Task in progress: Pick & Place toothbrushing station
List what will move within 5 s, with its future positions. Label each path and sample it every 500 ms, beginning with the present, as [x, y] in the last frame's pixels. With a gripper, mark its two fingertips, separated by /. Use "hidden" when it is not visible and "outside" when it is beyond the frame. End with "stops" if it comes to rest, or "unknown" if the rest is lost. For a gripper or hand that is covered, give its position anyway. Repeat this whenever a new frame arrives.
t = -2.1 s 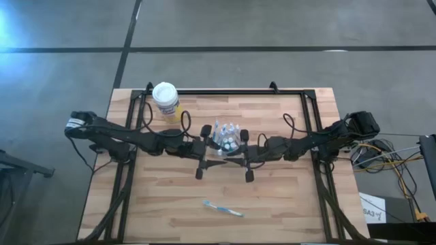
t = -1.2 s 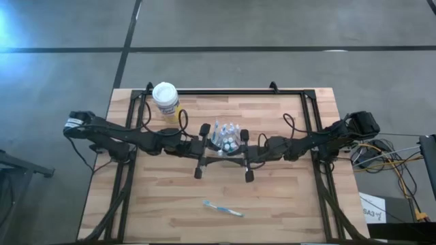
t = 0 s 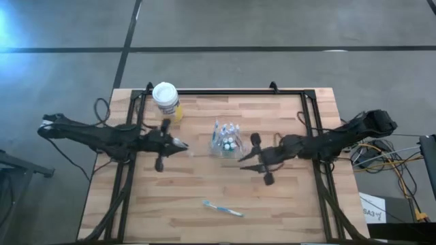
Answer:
white and blue toothbrush: [183, 146] [166, 138] [161, 138] [161, 140] [161, 139] [162, 136] [192, 134] [208, 134] [217, 136] stops
robot's left gripper: [187, 145]/[187, 146] [171, 138]/[171, 139] [167, 137]/[167, 138] [164, 140]/[164, 141] [166, 141]/[166, 142] [166, 136]/[166, 137] [197, 133]/[197, 135] [214, 132]/[214, 133] [218, 135]/[219, 136] [220, 138]/[220, 138] [220, 139]/[220, 140]
robot's right gripper: [239, 167]/[237, 161] [264, 146]/[264, 146] [273, 141]/[273, 141] [273, 141]/[273, 141] [273, 139]/[273, 139] stops

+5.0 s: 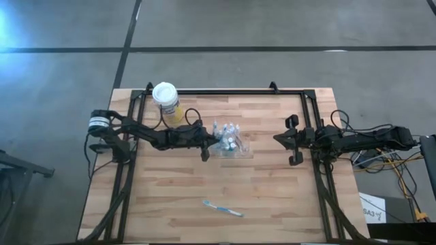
robot's left gripper: [220, 139]/[220, 140] [219, 136]/[221, 142] [209, 133]/[210, 141] [177, 134]/[177, 138] [165, 140]/[165, 140] [167, 145]/[166, 145] stops
robot's right gripper: [274, 137]/[274, 137] [274, 137]/[274, 137] [273, 137]/[273, 137] [273, 137]/[273, 137] [273, 137]/[273, 137] [269, 130]/[269, 130] [250, 139]/[250, 139] [226, 180]/[226, 180] [227, 211]/[228, 203] [227, 215]/[229, 205] [230, 212]/[231, 206]

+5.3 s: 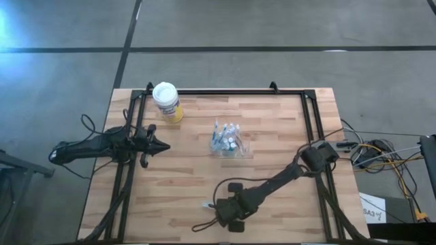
blue and white toothbrush: [223, 208] [222, 195] [246, 171] [270, 152] [283, 143] [290, 139] [281, 139] [261, 137] [240, 136] [231, 135] [228, 134]
robot's left gripper: [169, 147]/[169, 147] [169, 147]/[169, 147] [167, 141]/[167, 142] [167, 137]/[167, 137] [168, 136]/[168, 137] [168, 137]/[168, 137] [169, 134]/[169, 135] [175, 125]/[175, 129] [189, 118]/[189, 129] [208, 122]/[208, 134] [225, 122]/[224, 134]
robot's right gripper: [230, 208]/[230, 208] [225, 196]/[225, 195] [251, 165]/[251, 164] [268, 156]/[267, 155] [279, 146]/[279, 145] [282, 147]/[282, 146] [277, 144]/[277, 143] [260, 144]/[260, 143] [238, 140]/[238, 140] [230, 137]/[230, 136] [229, 137]/[229, 136]

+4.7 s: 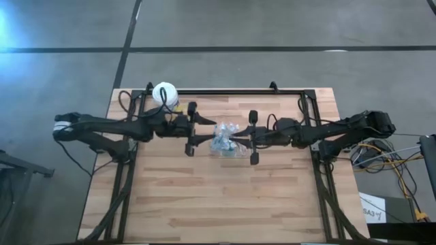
blue and white toothbrush: [229, 134] [228, 134] [226, 134] [224, 133] [204, 134] [170, 135] [164, 133] [166, 133] [170, 134] [192, 135] [207, 136]
robot's left gripper: [215, 121]/[215, 133] [229, 126]/[228, 138] [231, 129]/[230, 136] [228, 134]/[228, 135] [207, 133]/[207, 134] [175, 134]/[175, 135] [171, 130]/[171, 131] [172, 134]/[172, 135] [172, 133]/[172, 134] [191, 130]/[191, 131] [213, 134]/[213, 135]
robot's right gripper: [229, 137]/[229, 136] [228, 137]/[228, 137] [228, 137]/[228, 136] [229, 136]/[229, 134] [246, 135]/[246, 129] [275, 132]/[275, 132] [282, 136]/[282, 136] stops

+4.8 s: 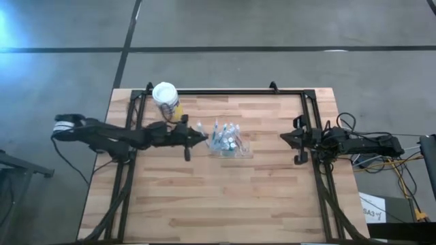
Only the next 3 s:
blue and white toothbrush: [204, 135] [211, 136] [217, 137] stops
robot's left gripper: [207, 135]/[207, 136] [217, 133]/[217, 134] [218, 136]/[218, 137] [219, 138]/[219, 139] [218, 139]/[219, 140] [218, 140]/[219, 143] [217, 136]/[219, 144]

